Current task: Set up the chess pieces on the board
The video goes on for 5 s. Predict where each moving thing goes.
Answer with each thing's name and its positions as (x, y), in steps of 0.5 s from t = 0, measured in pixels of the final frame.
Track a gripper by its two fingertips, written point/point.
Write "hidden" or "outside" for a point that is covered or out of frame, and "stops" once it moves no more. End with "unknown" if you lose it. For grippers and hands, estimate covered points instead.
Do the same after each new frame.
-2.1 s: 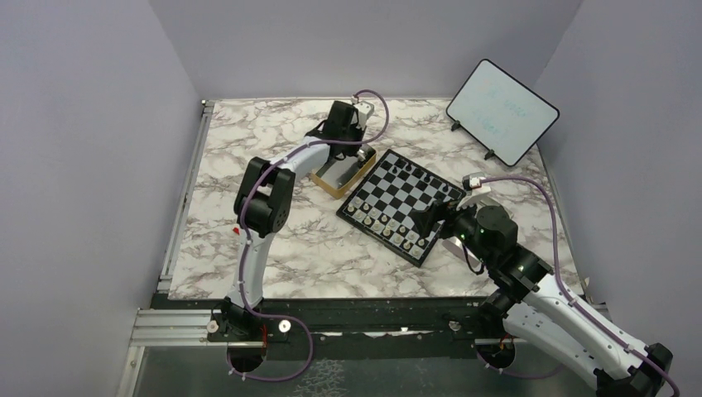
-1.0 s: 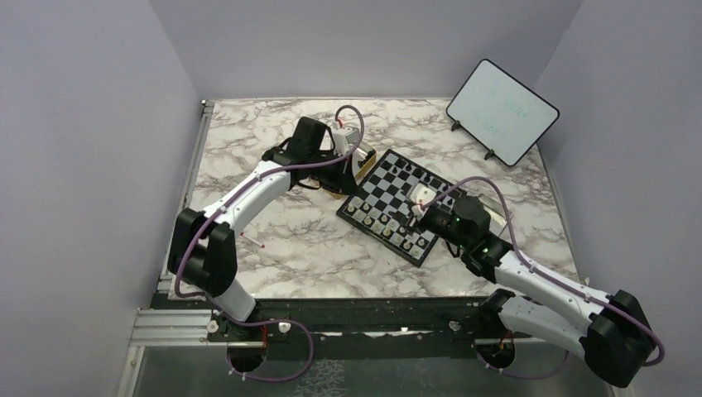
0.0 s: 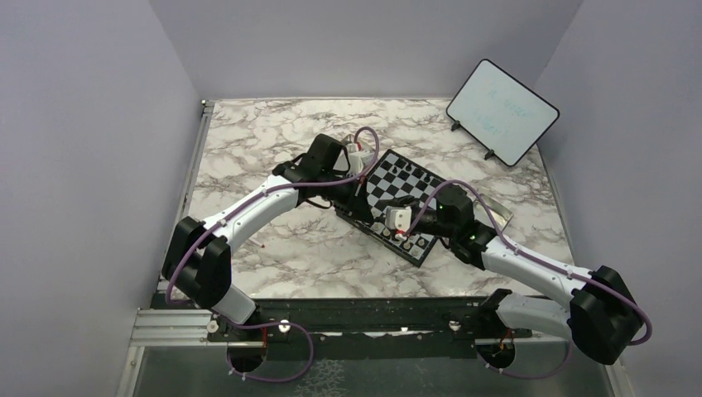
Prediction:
black chess piece: (374, 220) (377, 221) (380, 206) hidden hidden hidden hidden hidden hidden hidden hidden
robot's left gripper: (374, 221)/(374, 221) (377, 220)/(377, 220) (381, 209)/(381, 209) (388, 179)/(388, 179) (406, 168)/(406, 168) (411, 180)/(411, 180) stops
robot's right gripper: (376, 218)/(378, 203) (376, 227)/(376, 211) (384, 227)/(389, 205) (398, 226)/(419, 201) (420, 219)/(446, 204) (433, 220)/(460, 206) stops

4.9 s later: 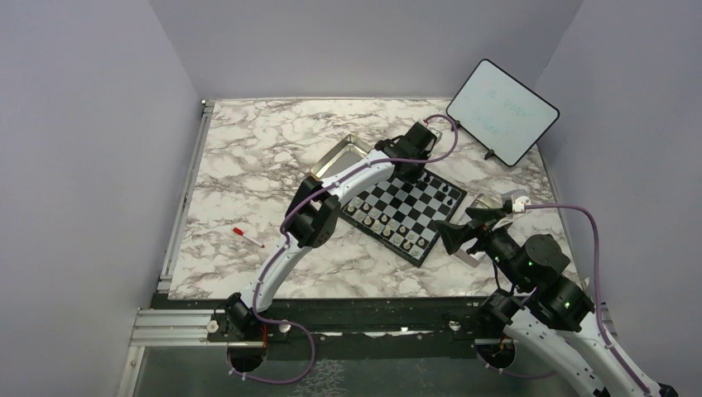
robot's left gripper: (411, 178)/(413, 179) (412, 178)/(413, 179) (412, 178)/(413, 179) (413, 180)/(414, 181) (412, 180)/(414, 180) (409, 178)/(415, 182) (411, 166)/(422, 171) (374, 142)/(386, 146) (347, 136)/(361, 140) (349, 154)/(361, 159) (352, 157)/(365, 162)

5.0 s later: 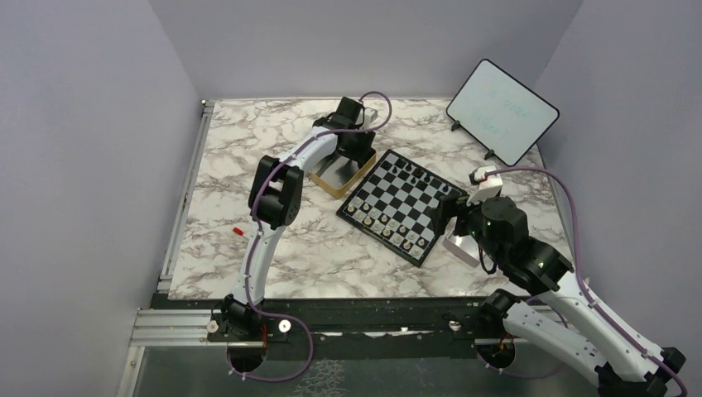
black chess piece: (360, 163) hidden hidden hidden (386, 160) (405, 177) (404, 178) (402, 186) (398, 193) stops
robot's left gripper: (352, 157)/(365, 162) (353, 157)/(353, 157) (353, 149)/(353, 149) (369, 144)/(369, 144) (382, 154)/(382, 154) (407, 170)/(407, 170) (406, 171)/(406, 171) (402, 179)/(405, 179) (389, 185)/(399, 188) (385, 185)/(393, 188) (388, 189)/(392, 190)
robot's right gripper: (431, 209)/(464, 202) (430, 208)/(463, 201) (428, 208)/(460, 201) (418, 206)/(448, 202) (407, 205)/(426, 203) (385, 184)/(398, 181) (396, 177)/(402, 176) (401, 183)/(404, 181) (391, 193)/(394, 189) (383, 201)/(386, 196) (384, 198)/(386, 193)

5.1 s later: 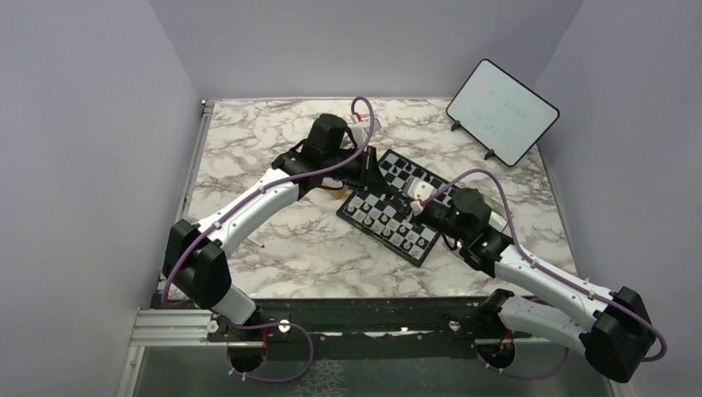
black chess piece: (393, 193) hidden hidden hidden hidden hidden hidden (386, 165) stops
robot's left gripper: (390, 190)/(391, 190) (391, 167)/(392, 167) (392, 139)/(394, 139) (391, 138)/(393, 138) (390, 146)/(392, 146) (391, 148)/(393, 149) (391, 151)/(393, 151) stops
robot's right gripper: (384, 198)/(386, 194) (388, 222)/(407, 191) (406, 227)/(430, 206) (417, 228)/(441, 210) (430, 223)/(456, 209) stops

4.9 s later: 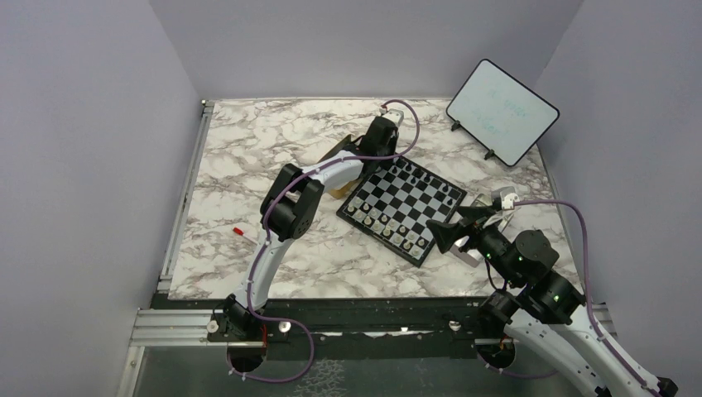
robot's left gripper: (389, 154)/(392, 154) (388, 154)/(394, 155) (391, 142)/(400, 144) (359, 140)/(368, 143) (341, 157)/(350, 161) (340, 168)/(349, 173) (340, 174)/(348, 179) (342, 173)/(345, 175) (342, 164)/(346, 166) (346, 154)/(349, 156) (359, 175)/(361, 176)
robot's right gripper: (428, 219)/(456, 206) (428, 218)/(455, 205) (425, 219)/(452, 206) (422, 219)/(449, 206) (421, 220)/(447, 207) (420, 221)/(447, 208) (421, 221)/(447, 208) (420, 221)/(447, 208) (420, 222)/(446, 209) (415, 221)/(441, 212) (396, 211)/(410, 208)

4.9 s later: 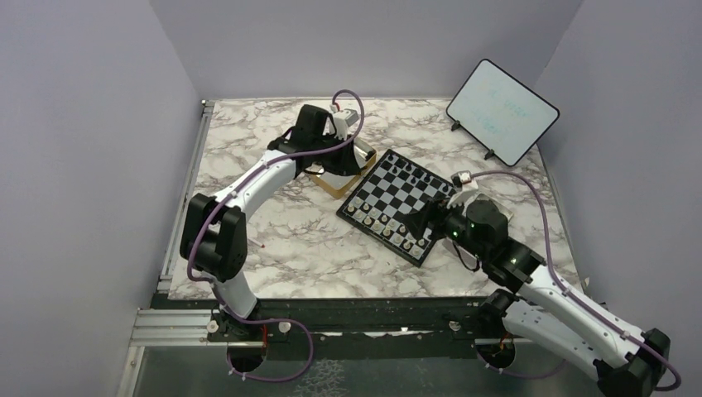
black chess piece: hidden hidden (370, 199) (370, 201) (373, 197) (375, 195) hidden hidden hidden (435, 182) (435, 182)
robot's left gripper: (357, 170)/(360, 171) (362, 193)/(364, 194) (364, 201)/(366, 202) (365, 202)/(366, 203) (363, 201)/(369, 204) (356, 198)/(370, 205) (340, 206)/(359, 216) (337, 203)/(356, 215) (336, 202)/(355, 214) stops
robot's right gripper: (401, 216)/(420, 212) (377, 199)/(384, 198) (370, 195)/(376, 194) (366, 197)/(371, 197) (367, 195)/(369, 195) (394, 185)/(396, 184) (437, 172)/(440, 172) (441, 171)/(443, 171) (439, 171)/(441, 171) stops

